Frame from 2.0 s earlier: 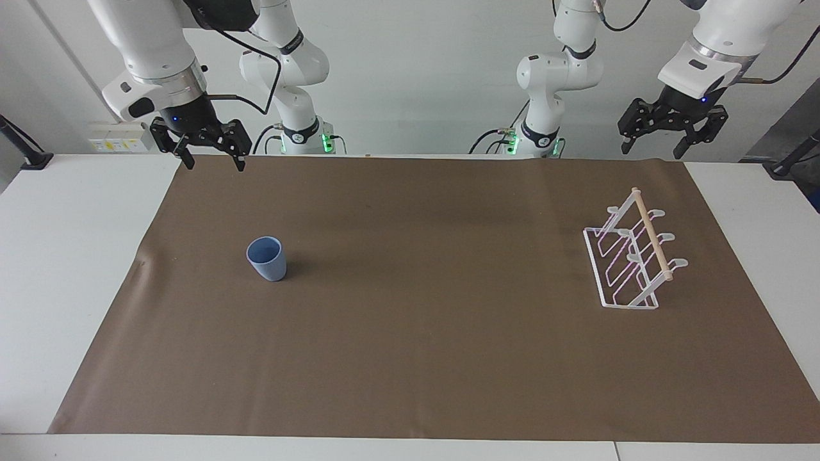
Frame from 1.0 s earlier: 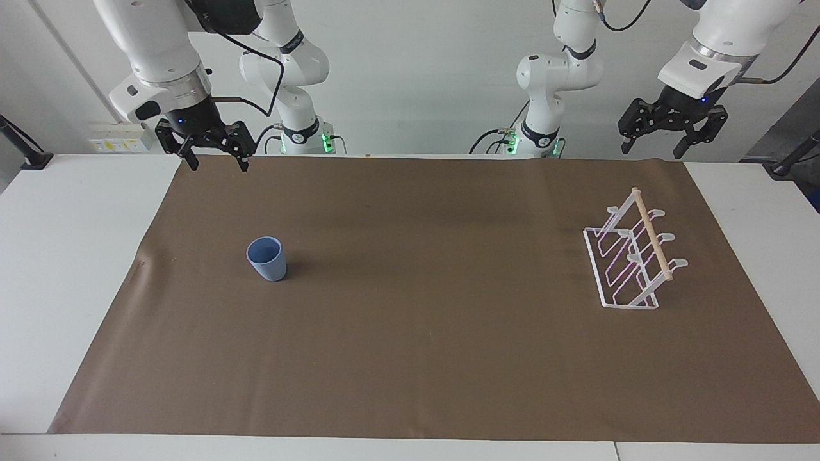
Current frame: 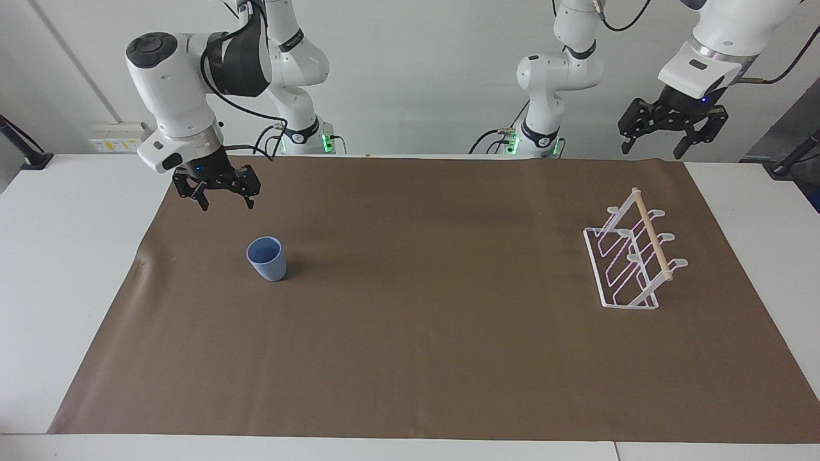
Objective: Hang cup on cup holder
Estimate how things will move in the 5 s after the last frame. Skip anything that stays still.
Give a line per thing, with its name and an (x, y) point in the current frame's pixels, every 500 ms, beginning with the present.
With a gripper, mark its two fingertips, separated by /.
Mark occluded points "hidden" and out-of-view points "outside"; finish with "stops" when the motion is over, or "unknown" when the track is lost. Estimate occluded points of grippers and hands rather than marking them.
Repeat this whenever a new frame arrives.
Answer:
blue plastic cup: (266, 259) (266, 259) (266, 259) (267, 259) (268, 259) (277, 248) (336, 223) (381, 185) (401, 165) (413, 156) (414, 154)
robot's left gripper: (628, 150)/(677, 154) (628, 150)/(677, 153) (627, 149)/(676, 153) (624, 151)/(671, 152) (603, 160)/(649, 158) (588, 165)/(631, 162) (551, 170)/(584, 164) (507, 177)/(521, 160) (465, 177)/(465, 150) (436, 162)/(433, 135) (433, 167)/(427, 139)
robot's right gripper: (208, 207)/(250, 205) (221, 249)/(259, 245) (229, 260)/(266, 255) (243, 261)/(259, 259) (251, 261)/(253, 261) (254, 250)/(256, 250) (310, 234)/(312, 233) (367, 195)/(368, 194) (387, 176)/(387, 175) (401, 168)/(401, 166) (400, 167)/(401, 165)

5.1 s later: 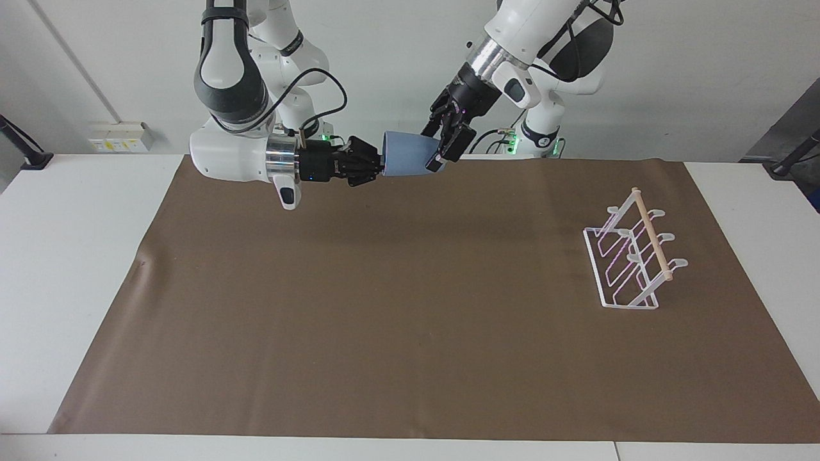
blue plastic cup: (414, 154) (413, 154) (411, 154) (415, 160) (431, 176) (485, 203) (571, 218) (617, 219) (642, 225) (640, 233) (642, 238)
robot's left gripper: (431, 168)/(424, 140) (418, 166)/(412, 138) (417, 166)/(410, 144) (420, 172)/(414, 149) (436, 185)/(430, 165) (493, 212)/(489, 193) (578, 225)/(574, 206) (623, 228)/(625, 206) (650, 233)/(651, 210) (642, 244)/(645, 220) (643, 247)/(647, 223)
robot's right gripper: (400, 167)/(401, 165) (399, 166)/(399, 165) (398, 167)/(398, 166) (389, 174)/(391, 158) (344, 200)/(355, 179) (283, 232)/(313, 219) (240, 232)/(281, 229) (213, 189)/(258, 190) (204, 183)/(248, 185) (197, 177)/(242, 180) (181, 176)/(226, 179)

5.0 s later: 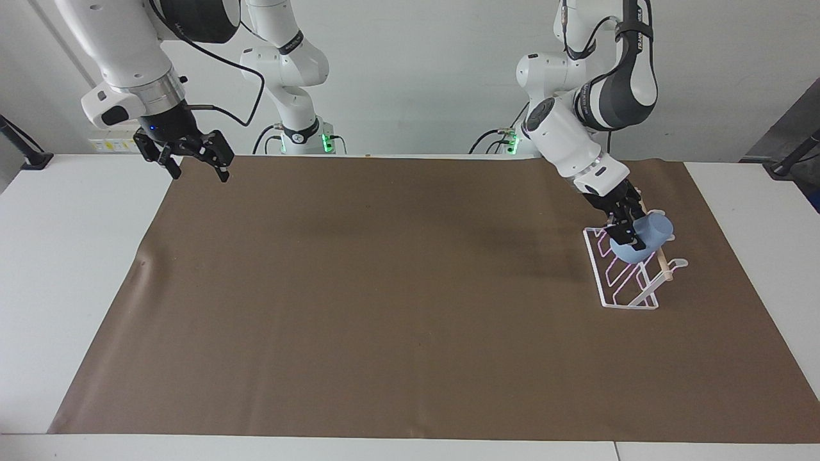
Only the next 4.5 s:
blue plastic cup: (642, 238) (645, 242) (643, 245) (643, 246) (633, 259) (622, 272) stops
robot's left gripper: (644, 247)/(648, 224) (646, 251)/(651, 228) (645, 255)/(650, 233) (643, 256)/(649, 233) (642, 256)/(648, 231) (651, 253)/(661, 224) (636, 228)/(656, 201) (620, 202)/(660, 186) (628, 173)/(675, 169) (619, 156)/(667, 159)

